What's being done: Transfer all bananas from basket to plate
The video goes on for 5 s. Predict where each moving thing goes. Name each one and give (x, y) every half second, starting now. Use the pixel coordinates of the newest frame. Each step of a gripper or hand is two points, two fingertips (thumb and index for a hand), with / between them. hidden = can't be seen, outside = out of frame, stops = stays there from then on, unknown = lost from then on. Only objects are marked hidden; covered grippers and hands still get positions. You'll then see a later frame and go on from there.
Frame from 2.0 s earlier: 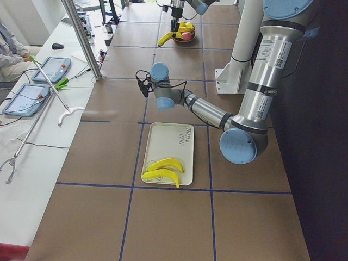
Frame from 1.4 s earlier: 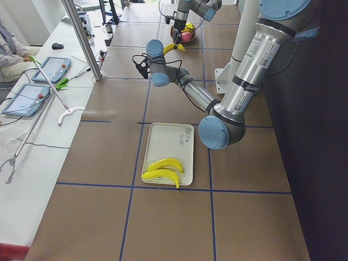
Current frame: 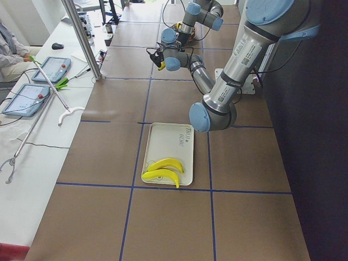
yellow banana: (170, 61) (170, 65) (171, 69) (171, 73) (169, 93) (167, 114) (164, 135) (163, 149) (164, 154) stops
robot's left gripper: (170, 69)/(161, 60) (167, 67)/(164, 63) (167, 67)/(164, 64) (167, 76)/(164, 73) (164, 93)/(161, 90) (161, 116)/(159, 112) (157, 139)/(155, 135) (156, 151)/(154, 147) (159, 157)/(156, 151) (161, 151)/(157, 137) (159, 144)/(154, 129)
robot's right gripper: (176, 60)/(174, 58) (176, 60)/(174, 57) (177, 59)/(174, 54) (177, 48)/(175, 44) (176, 41)/(173, 36) (176, 34)/(173, 28) (176, 33)/(173, 28) (176, 33)/(173, 28) (176, 33)/(173, 28) (177, 32)/(174, 26) (182, 25)/(178, 19)

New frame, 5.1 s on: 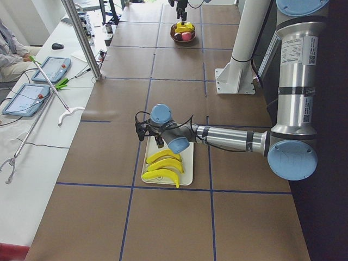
darker yellow banana: (184, 29) (184, 29) (184, 29) (184, 29) (184, 29) (184, 29) (183, 28) (183, 26) (182, 24) (182, 22) (180, 21)
robot's left gripper: (158, 144)/(154, 129) (158, 144)/(154, 128) (158, 144)/(154, 129) (158, 144)/(154, 129) (158, 143)/(154, 128) (158, 143)/(154, 128) (158, 143)/(154, 128) (158, 143)/(154, 128) (158, 143)/(154, 128) (158, 143)/(154, 128) (157, 137)/(154, 121)
robot's right gripper: (182, 25)/(178, 19) (180, 25)/(177, 18) (179, 29)/(176, 22) (181, 32)/(178, 25) (182, 32)/(179, 25) (183, 32)/(180, 25) (184, 32)/(181, 25) (184, 31)/(182, 26) (184, 28)/(183, 24) (184, 23)/(182, 19) (182, 20)/(181, 17)

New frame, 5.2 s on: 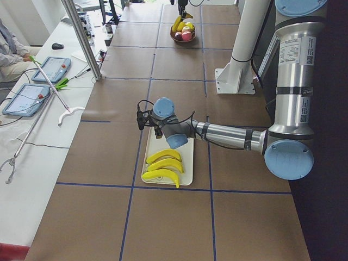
darker yellow banana: (180, 21) (178, 30) (176, 39) (174, 48) (174, 53) (175, 57) (175, 58) (175, 59) (174, 61) (173, 64) (172, 66)
robot's left gripper: (157, 134)/(155, 118) (156, 124)/(155, 109) (158, 107)/(155, 93) (161, 87)/(154, 75) (163, 75)/(156, 63) (167, 69)/(159, 59) (171, 67)/(162, 58) (171, 67)/(164, 59) (169, 65)/(166, 61) (169, 66)/(166, 62) (168, 70)/(165, 67)
robot's right gripper: (181, 21)/(180, 18) (174, 28)/(173, 27) (173, 40)/(172, 40) (174, 46)/(173, 47) (175, 54)/(175, 54) (175, 57)/(175, 58) (175, 57)/(175, 58) (175, 58)/(175, 59) (175, 58)/(175, 59) (175, 56)/(175, 58) (175, 53)/(175, 55)

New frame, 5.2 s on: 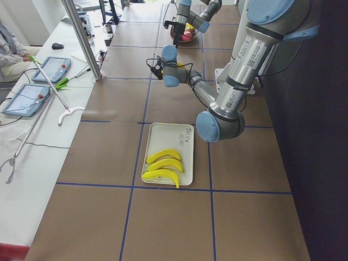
darker yellow banana: (171, 67) (171, 84) (170, 100) (169, 117) (166, 132) (164, 141) (163, 142) (163, 144) (163, 145) hidden hidden
human hand on the left: (29, 58)/(32, 60) (29, 58)/(32, 60) (29, 58)/(32, 60) (29, 58)/(32, 60) (29, 58)/(32, 60) (29, 58)/(32, 60) (28, 58)/(32, 61) (27, 59)/(31, 61) (25, 59)/(29, 62) (20, 61)/(25, 64) (15, 62)/(20, 66)
human hand on the right: (27, 56)/(30, 55) (27, 56)/(30, 55) (27, 56)/(30, 55) (27, 56)/(30, 55) (27, 56)/(30, 55) (27, 56)/(30, 56) (26, 56)/(29, 57) (24, 57)/(28, 58) (22, 58)/(26, 59) (18, 59)/(23, 61) (13, 60)/(19, 63)
robot's left gripper: (167, 74)/(164, 70) (163, 84)/(160, 81) (164, 100)/(162, 96) (164, 123)/(162, 119) (159, 139)/(157, 135) (158, 147)/(155, 143) (158, 150)/(153, 143) (156, 152)/(150, 139) (156, 165)/(155, 149) (159, 180)/(165, 163) (164, 187)/(170, 169)
robot's right gripper: (173, 50)/(173, 52) (168, 43)/(170, 42) (172, 37)/(172, 32) (176, 28)/(173, 23) (177, 22)/(173, 17) (177, 22)/(173, 16) (177, 22)/(173, 16) (176, 20)/(172, 14) (177, 10)/(172, 6) (177, 3)/outside (178, 1)/outside

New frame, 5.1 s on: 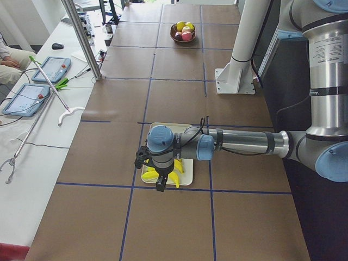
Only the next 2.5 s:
human hand on the right: (13, 60)/(18, 63) (16, 60)/(22, 62) (18, 59)/(23, 62) (19, 57)/(24, 59) (37, 42)/(43, 41) (56, 27)/(62, 23)
robot's left gripper: (164, 188)/(169, 169) (163, 192)/(167, 171) (163, 195)/(167, 174) (164, 194)/(168, 174) (166, 195)/(170, 174) (168, 195)/(171, 175)

